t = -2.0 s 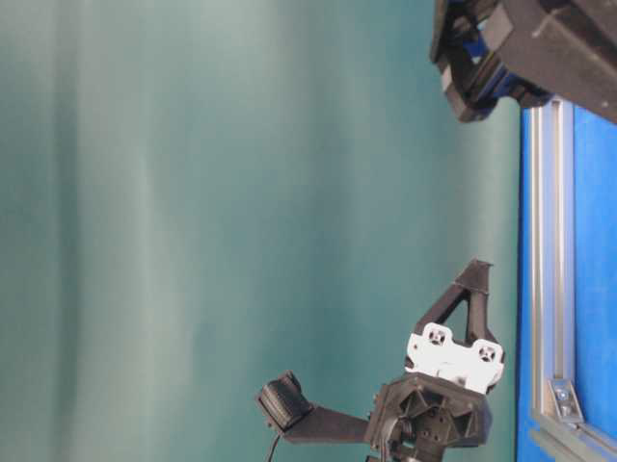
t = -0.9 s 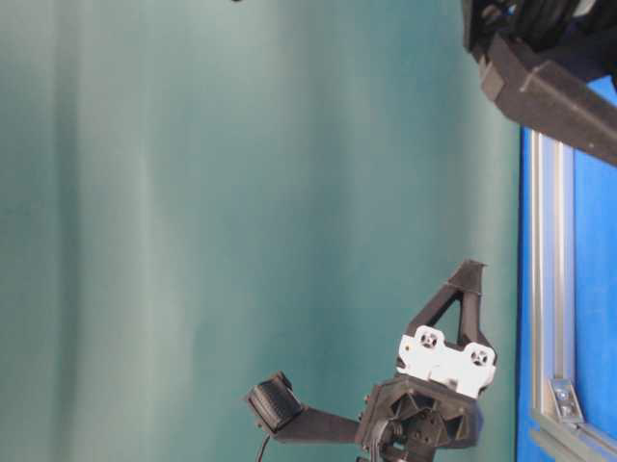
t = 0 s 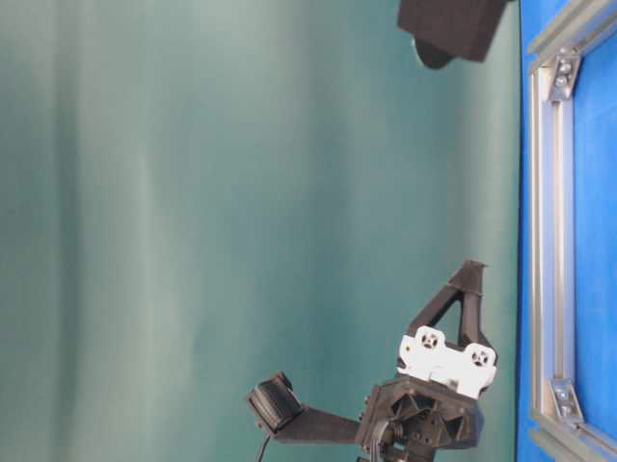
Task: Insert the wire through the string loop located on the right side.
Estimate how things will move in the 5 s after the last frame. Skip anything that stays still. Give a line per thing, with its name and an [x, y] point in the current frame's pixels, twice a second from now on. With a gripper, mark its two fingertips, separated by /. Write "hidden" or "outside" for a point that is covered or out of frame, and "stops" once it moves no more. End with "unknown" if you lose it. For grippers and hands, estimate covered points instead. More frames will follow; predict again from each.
left gripper: [479, 263]/[475, 261] [479, 263]/[475, 261] [480, 264]/[476, 262] [480, 264]/[476, 262] [480, 264]/[476, 262] [481, 265]/[477, 264] [482, 268]/[478, 266] [477, 274]/[473, 273] [475, 280]/[471, 278] stops

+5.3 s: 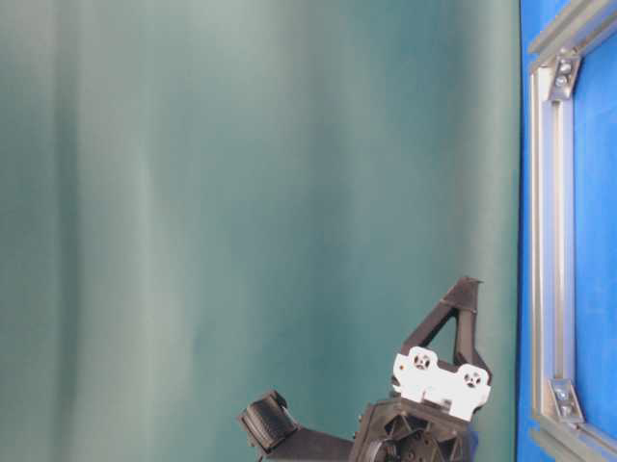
left gripper: [475, 280]/[471, 278] [475, 280]/[471, 278] [475, 280]/[471, 278] [475, 280]/[471, 278] [474, 279]/[470, 277] [476, 278]/[472, 276] [532, 286]/[526, 284] [584, 290]/[577, 288] [573, 220]/[566, 218] [554, 34]/[547, 31] [566, 6]/[555, 5]

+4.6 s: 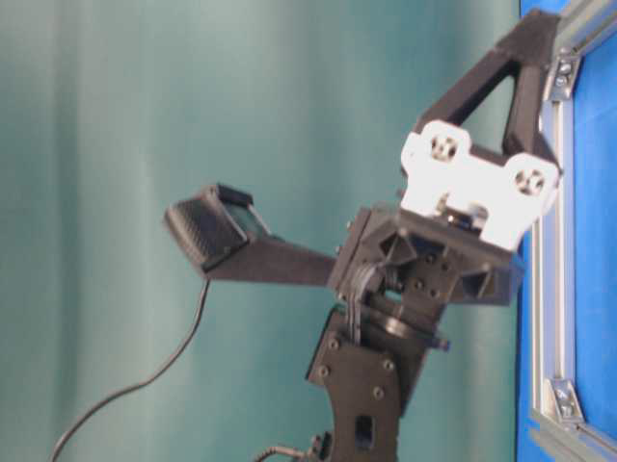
left gripper: [551, 14]/[545, 12] [568, 5]/[557, 4] [577, 0]/[563, 0] outside outside outside outside outside outside outside outside

